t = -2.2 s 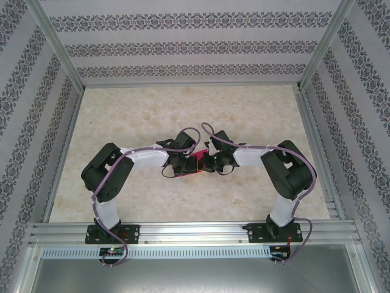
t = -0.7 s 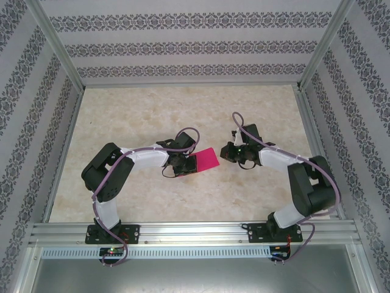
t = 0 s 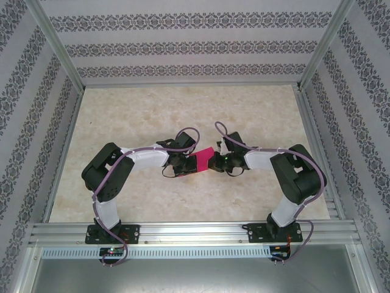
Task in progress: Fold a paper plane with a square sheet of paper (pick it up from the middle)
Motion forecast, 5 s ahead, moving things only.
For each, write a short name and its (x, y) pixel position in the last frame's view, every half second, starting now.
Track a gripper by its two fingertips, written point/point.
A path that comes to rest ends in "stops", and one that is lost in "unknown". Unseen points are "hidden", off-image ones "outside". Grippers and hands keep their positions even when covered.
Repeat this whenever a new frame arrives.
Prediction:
robot's left gripper: (194, 172)/(194, 172) (194, 172)/(194, 172) (195, 172)/(195, 171) (198, 172)/(199, 171) (195, 172)/(196, 172) (189, 171)/(189, 171) (183, 172)/(183, 171) (183, 172)/(183, 172) (184, 168)/(184, 168) (182, 167)/(183, 167) (199, 166)/(199, 165)
robot's right gripper: (208, 167)/(208, 167) (222, 157)/(222, 157) (205, 164)/(205, 164) (207, 164)/(207, 164) (207, 164)/(207, 164) (207, 164)/(207, 164) (207, 164)/(207, 164) (209, 163)/(209, 163) (198, 158)/(198, 158) (199, 158)/(199, 158) (201, 161)/(201, 161)

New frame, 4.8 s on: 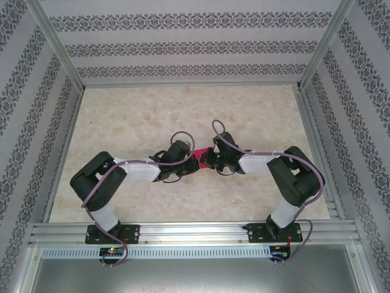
folded pink paper: (199, 159) (199, 159) (199, 159) (199, 159) (200, 158) (201, 158) (202, 158) (202, 158) (202, 159) (204, 162) (205, 167)
robot's left gripper: (197, 166)/(198, 166) (197, 165)/(197, 165) (194, 166)/(194, 166) (178, 170)/(178, 170) (181, 161)/(181, 161) (189, 164)/(190, 164) (188, 166)/(188, 166) (187, 166)/(188, 166) (189, 154)/(193, 152) (157, 149)/(168, 143) (151, 151)/(162, 144)
robot's right gripper: (200, 161)/(200, 161) (201, 163)/(201, 163) (203, 165)/(203, 165) (205, 164)/(205, 164) (206, 164)/(206, 164) (206, 161)/(206, 161) (199, 164)/(199, 164) (224, 162)/(224, 162) (220, 150)/(220, 150) (198, 153)/(202, 154) (191, 169)/(196, 168)

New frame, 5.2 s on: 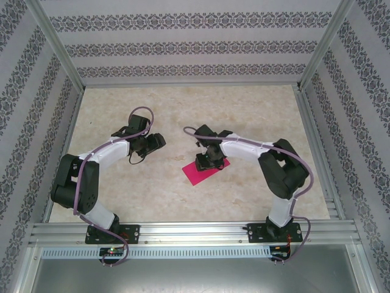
folded pink paper: (206, 168) (205, 167) (204, 165) (198, 162) (194, 160) stops
robot's left gripper: (151, 151)/(162, 144) (151, 149)/(164, 142) (152, 151)/(167, 144) (157, 162)/(170, 155) (172, 170)/(182, 165) (177, 174)/(187, 169) (180, 176)/(190, 171) (180, 175)/(191, 171) (181, 175)/(192, 171) stops
robot's right gripper: (200, 169)/(208, 168) (209, 153)/(220, 156) (207, 155)/(218, 159) (186, 143)/(196, 145) (191, 142)/(200, 144) (193, 146)/(202, 147) stops

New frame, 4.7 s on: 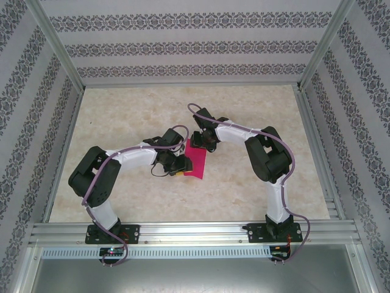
robot's left gripper: (183, 173)/(190, 171) (182, 173)/(189, 171) (183, 172)/(190, 170) (185, 163)/(193, 161) (186, 169)/(193, 167) (190, 167)/(195, 165) (194, 162)/(198, 160) stops

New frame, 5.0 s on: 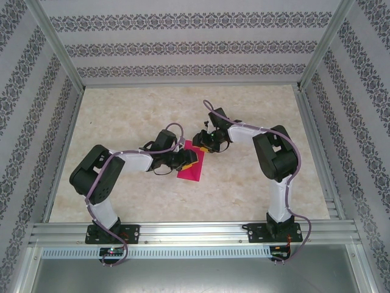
robot's left gripper: (192, 165)/(198, 161) (190, 165)/(197, 160) (189, 166)/(198, 158) (188, 166)/(197, 158) (183, 171)/(192, 162) (186, 172)/(191, 168) (191, 165)/(196, 161) (192, 165)/(199, 159) (192, 165)/(201, 158) (195, 162)/(202, 156) (195, 161)/(203, 155)
robot's right gripper: (193, 146)/(200, 149) (199, 147)/(206, 150) (198, 155)/(207, 158) (198, 155)/(206, 158) (193, 152)/(197, 153) (193, 156)/(196, 157) (193, 151)/(196, 152) (194, 151)/(197, 153) (196, 146)/(201, 149) (197, 151)/(200, 153) (197, 151)/(200, 153)

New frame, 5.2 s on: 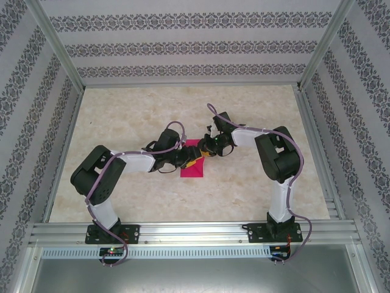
robot's left gripper: (195, 162)/(202, 156) (194, 161)/(199, 157) (194, 161)/(199, 157) (194, 161)/(199, 157) (190, 161)/(195, 157) (172, 164)/(177, 161) (175, 165)/(180, 162) (189, 161)/(192, 159) (194, 161)/(196, 159) stops
robot's right gripper: (197, 151)/(200, 153) (204, 149)/(209, 152) (202, 154)/(207, 157) (201, 156)/(204, 157) (200, 157)/(200, 157) (189, 163)/(189, 163) (194, 163)/(194, 163) (198, 161)/(198, 161) stops

